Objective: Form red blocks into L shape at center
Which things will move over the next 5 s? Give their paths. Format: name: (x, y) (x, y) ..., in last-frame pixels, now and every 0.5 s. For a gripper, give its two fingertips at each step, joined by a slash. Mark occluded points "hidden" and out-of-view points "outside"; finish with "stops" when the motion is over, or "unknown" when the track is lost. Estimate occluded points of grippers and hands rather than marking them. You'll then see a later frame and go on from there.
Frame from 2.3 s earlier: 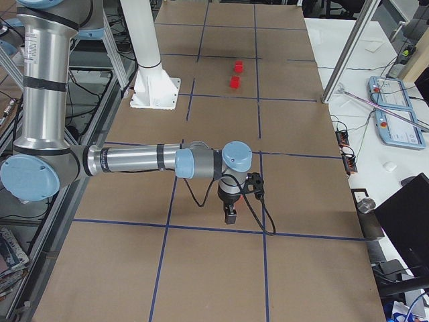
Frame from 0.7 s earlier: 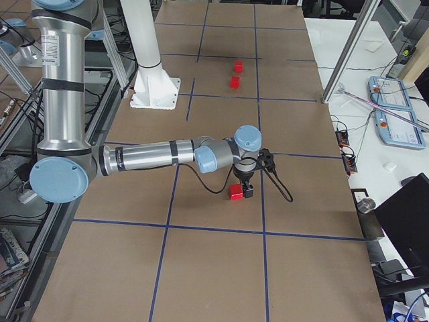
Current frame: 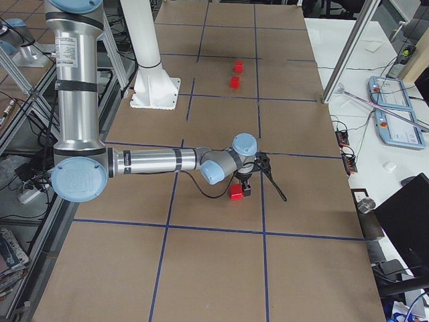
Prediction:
red block: (236, 192) (236, 190) (236, 188) (237, 173) (239, 133) (235, 113) (227, 103) (220, 93) stops
robot's right gripper: (239, 176)/(244, 194) (235, 183)/(240, 200) (234, 189)/(237, 199) (239, 173)/(242, 182) (242, 131)/(244, 139) (233, 99)/(232, 106) (226, 89)/(225, 95) (221, 91)/(220, 96) (219, 91)/(218, 96) stops

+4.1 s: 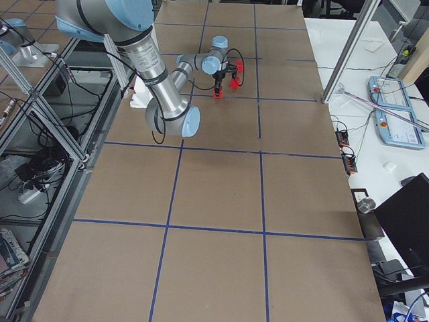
robot's left gripper: outside outside outside outside outside outside/(247, 1) (254, 10)/(249, 15) (252, 30)/(248, 35) (243, 50)/(240, 56) (239, 64)/(236, 71) (238, 71)/(235, 79)
robot's right gripper: (218, 91)/(217, 97) (217, 91)/(216, 97) (217, 91)/(216, 98) (218, 87)/(216, 96) (228, 80)/(228, 91) (250, 93)/(251, 105) (260, 122)/(267, 136) (252, 158)/(262, 175) (228, 190)/(237, 210) (220, 196)/(228, 218) (220, 196)/(228, 218)

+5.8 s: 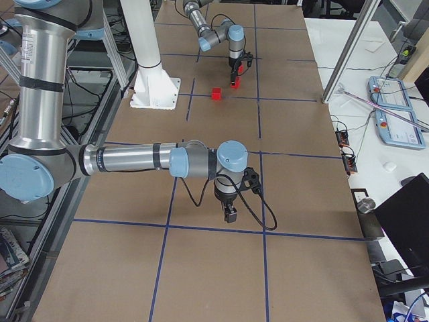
red block: (235, 82) (235, 82) (234, 85) (231, 89) (229, 93) (227, 94) (226, 93) (224, 94) stops
robot's left gripper: (237, 77)/(235, 86) (237, 80)/(235, 87) (235, 84)/(234, 89) (231, 92)/(231, 97) (229, 93)/(229, 99) (228, 93)/(228, 99) (227, 91)/(226, 97) (224, 93)/(224, 98) stops

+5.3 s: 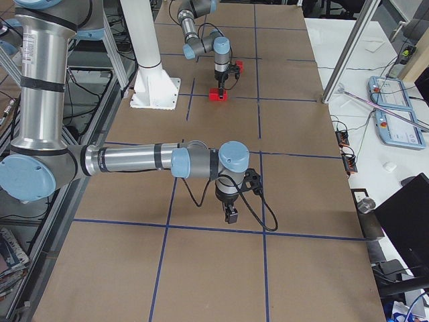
red block: (239, 66) (239, 66) (239, 66) (239, 66) (239, 66) (239, 66) (239, 66) (238, 66) (237, 66) (233, 71) (227, 76)
robot's left gripper: (223, 91)/(223, 99) (229, 79)/(228, 88) (236, 56)/(236, 65) (241, 53)/(240, 62) (243, 58)/(243, 67) (243, 61)/(243, 70) (243, 63)/(243, 72) (243, 66)/(242, 71) (240, 67)/(242, 72) (237, 69)/(244, 72) (228, 77)/(236, 78)

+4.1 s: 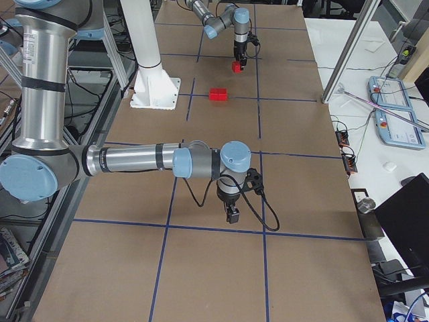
red block: (237, 66) (231, 72) (225, 78) (223, 81) (222, 84) (222, 86) stops
robot's left gripper: (240, 67)/(243, 71) (235, 72)/(242, 74) (226, 78)/(234, 79) (219, 84)/(227, 85) (220, 86)/(228, 87) stops

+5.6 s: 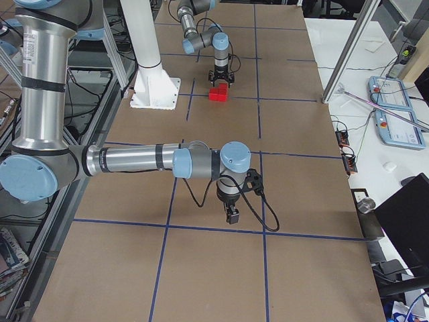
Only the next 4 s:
robot's left gripper: (216, 86)/(230, 87) (216, 69)/(230, 72) (221, 50)/(229, 56) (229, 35)/(231, 43) (236, 15)/(234, 23) outside/(234, 3) outside stops

